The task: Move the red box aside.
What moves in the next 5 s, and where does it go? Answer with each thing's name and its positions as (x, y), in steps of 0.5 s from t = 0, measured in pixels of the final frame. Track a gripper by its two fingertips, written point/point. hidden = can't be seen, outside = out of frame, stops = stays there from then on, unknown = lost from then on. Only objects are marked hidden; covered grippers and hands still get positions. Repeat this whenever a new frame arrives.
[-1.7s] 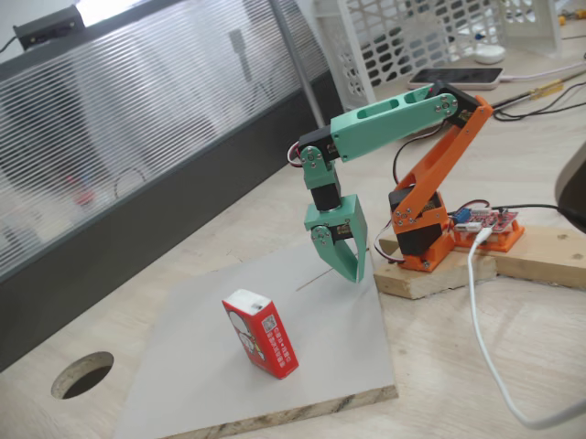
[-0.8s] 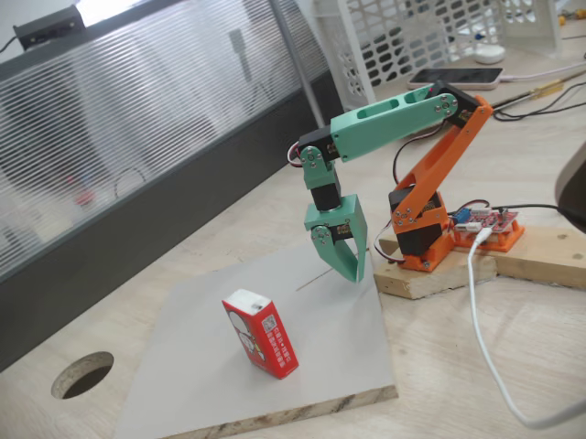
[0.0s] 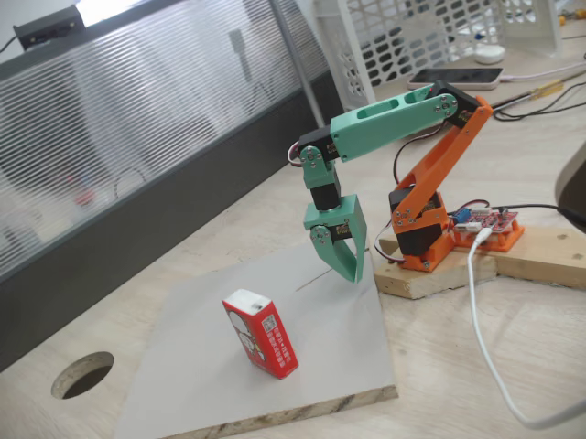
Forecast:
red box: (261, 334) (261, 334) (267, 341) (282, 360) (297, 378) (308, 397) (314, 414) (320, 432) stops
green robot gripper: (353, 282)/(359, 281) (301, 287)/(306, 286) (270, 300)/(276, 300) (271, 325)/(279, 324) (273, 350)/(282, 349) (273, 353)/(282, 353) (270, 324)/(277, 324) (266, 295)/(272, 295) (316, 284)/(322, 284) (366, 273)/(372, 272) (359, 281)/(365, 280)

